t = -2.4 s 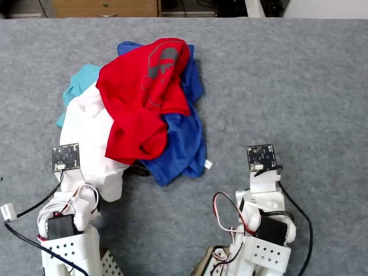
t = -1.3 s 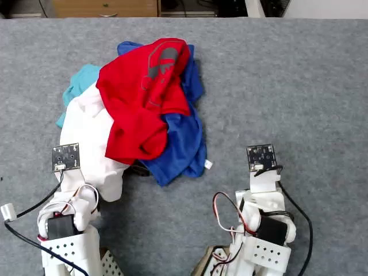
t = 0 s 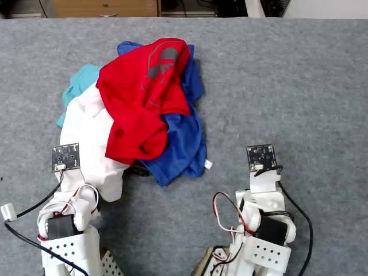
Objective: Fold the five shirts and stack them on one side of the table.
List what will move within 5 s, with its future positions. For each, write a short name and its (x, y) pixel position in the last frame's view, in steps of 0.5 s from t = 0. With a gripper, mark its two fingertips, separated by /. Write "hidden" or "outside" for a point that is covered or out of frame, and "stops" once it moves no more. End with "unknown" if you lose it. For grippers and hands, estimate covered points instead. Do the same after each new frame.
left gripper: (90, 194)/(84, 196) (90, 194)/(84, 196) (90, 194)/(84, 196) (90, 194)/(84, 196) (90, 194)/(84, 196) (90, 194)/(84, 196) (90, 194)/(84, 196) (90, 194)/(84, 196) (87, 187)/(81, 189) (66, 167)/(61, 170) (56, 148)/(52, 151)
right gripper: (256, 198)/(262, 198) (256, 198)/(262, 198) (256, 198)/(262, 198) (256, 198)/(262, 198) (256, 198)/(262, 198) (256, 198)/(262, 198) (256, 198)/(262, 198) (256, 198)/(262, 198) (258, 188)/(264, 188) (252, 158)/(263, 155) (175, 106)/(192, 98)

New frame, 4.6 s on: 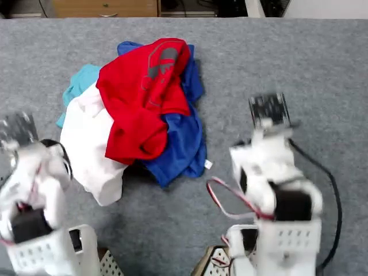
red shirt with gray print: (144, 98) (144, 98) (144, 98) (143, 99) (147, 88) (159, 74) (171, 74) (184, 84) (188, 86) stops
royal blue shirt: (170, 114) (170, 114) (170, 114) (169, 114) (170, 109) (172, 100) stops
left gripper: (60, 162)/(55, 166) (55, 144)/(51, 148) (59, 150)/(56, 152) (62, 152)/(58, 154) (62, 152)/(58, 155) (64, 155)/(60, 158) (64, 156)/(60, 159) (64, 156)/(60, 159) (66, 158)/(62, 161) (68, 162)/(64, 164) (69, 164)/(65, 166)
right gripper: (250, 150)/(263, 147) (156, 95)/(174, 86) (129, 108)/(145, 98) (140, 99)/(145, 96) (155, 76)/(160, 74) (179, 57)/(184, 56) (189, 57)/(194, 56) (190, 69)/(195, 68) (195, 64)/(200, 63) (198, 66)/(203, 65) (203, 61)/(208, 61)

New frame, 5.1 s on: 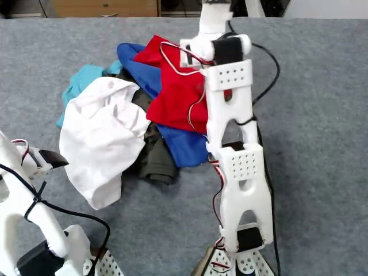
red shirt with gray print: (190, 87) (191, 88) (186, 82) (187, 80) (192, 69) (243, 73) (313, 89) (324, 125) (313, 141) (309, 141) (284, 137)
royal blue shirt: (173, 99) (173, 99) (173, 99) (173, 99) (173, 99) (173, 99) (173, 99) (173, 99) (164, 96) (151, 92) (117, 94)
white shirt: (102, 137) (102, 137) (102, 137) (102, 137) (102, 137) (102, 137) (102, 137) (102, 137) (97, 138) (90, 139) (71, 155)
turquoise shirt: (87, 95) (87, 95) (87, 95) (87, 95) (87, 95) (87, 95) (87, 95) (87, 95) (83, 95) (75, 95) hidden
dark olive shirt: (147, 132) (147, 132) (147, 132) (147, 132) (147, 132) (147, 132) (147, 132) (147, 132) (140, 132) (128, 131) (98, 132)
left gripper: (69, 164)/(65, 166) (70, 164)/(66, 166) (70, 164)/(66, 166) (70, 164)/(66, 166) (70, 164)/(66, 166) (81, 159)/(77, 162) (132, 129)/(112, 139) (168, 105)/(132, 120) (160, 98)/(124, 113) (139, 96)/(108, 113) outside
right gripper: (204, 59)/(209, 59) (200, 76)/(205, 76) (204, 60)/(209, 60) (207, 56)/(213, 55) (219, 41)/(225, 41) (281, 30)/(287, 32) (344, 56)/(349, 59) (339, 101)/(343, 104) (317, 120)/(321, 124) (303, 123)/(307, 127) (271, 118)/(276, 120)

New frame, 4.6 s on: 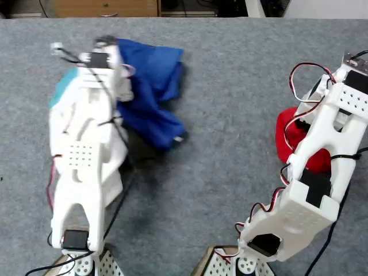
red shirt with gray print: (309, 141) (278, 136) (247, 132) (216, 128) (176, 108) (177, 107) (182, 109) stops
royal blue shirt: (148, 91) (109, 94) (71, 98) (32, 101) (33, 102) (26, 104) (23, 105) stops
white shirt: (89, 140) (67, 159) (46, 178) (24, 197) (24, 197) (22, 199) stops
dark olive shirt: (125, 131) (92, 132) (58, 133) (24, 133) (25, 134) (17, 136) (13, 139) stops
left gripper: (135, 95)/(105, 113) outside outside outside (46, 96)/(11, 115) (29, 120)/(5, 130) (33, 112)/(9, 124) (85, 107)/(60, 114) (139, 114)/(117, 111) (154, 115)/(134, 112) (150, 117)/(138, 114)
right gripper: (300, 124)/(305, 128) (264, 117)/(269, 118) (227, 109)/(232, 109) (191, 102)/(196, 100) (191, 75)/(197, 74) (219, 90)/(225, 90) (232, 97)/(247, 100) (226, 85)/(244, 88) (219, 80)/(234, 80) (221, 86)/(235, 85) (226, 85)/(240, 85)

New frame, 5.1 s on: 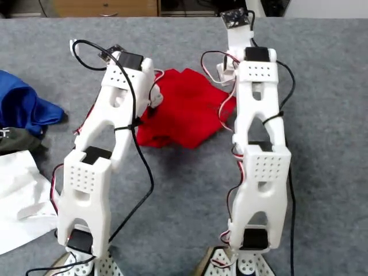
red shirt with gray print: (182, 109) (176, 106) (165, 104) (140, 108) (141, 128) (140, 129) (143, 138) (145, 147) (149, 153) (153, 150) (153, 150)
left gripper: (148, 118)/(140, 114) (138, 92)/(131, 91) (118, 64)/(113, 67) (63, 50)/(55, 56) (36, 102)/(17, 110) (60, 141)/(44, 140) (66, 149)/(48, 148) (70, 158)/(53, 156) (71, 165)/(57, 161) (71, 165)/(59, 161) (77, 151)/(64, 154)
right gripper: (226, 85)/(240, 85) (234, 77)/(248, 77) (241, 69)/(256, 70) (234, 70)/(249, 71) (184, 94)/(198, 88) (150, 105)/(163, 100) (158, 109)/(166, 106) (165, 119)/(170, 116) (170, 129)/(179, 125) (188, 103)/(202, 99) (210, 93)/(225, 91)

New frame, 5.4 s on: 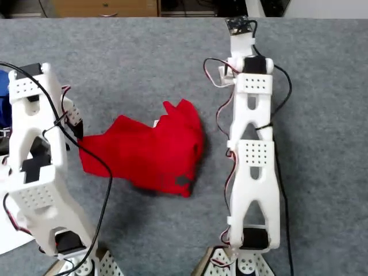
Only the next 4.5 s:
red shirt with gray print: (153, 150) (153, 150) (153, 150) (153, 150) (153, 150) (153, 150) (148, 146) (132, 143) (125, 150) (123, 156)
left gripper: (81, 140)/(68, 148) (95, 132)/(74, 137) (83, 139)/(73, 148) (87, 140)/(76, 147) (87, 141)/(79, 146) (85, 143)/(81, 146) (70, 127)/(67, 129) (38, 112)/(34, 115) (30, 120)/(26, 123) (32, 132)/(27, 134)
right gripper: (228, 85)/(243, 85) (228, 85)/(243, 85) (228, 85)/(243, 86) (228, 85)/(243, 86) (228, 85)/(243, 86) (227, 85)/(242, 86) (224, 84)/(239, 84) (183, 90)/(197, 86) (156, 110)/(169, 103) (153, 121)/(166, 114)

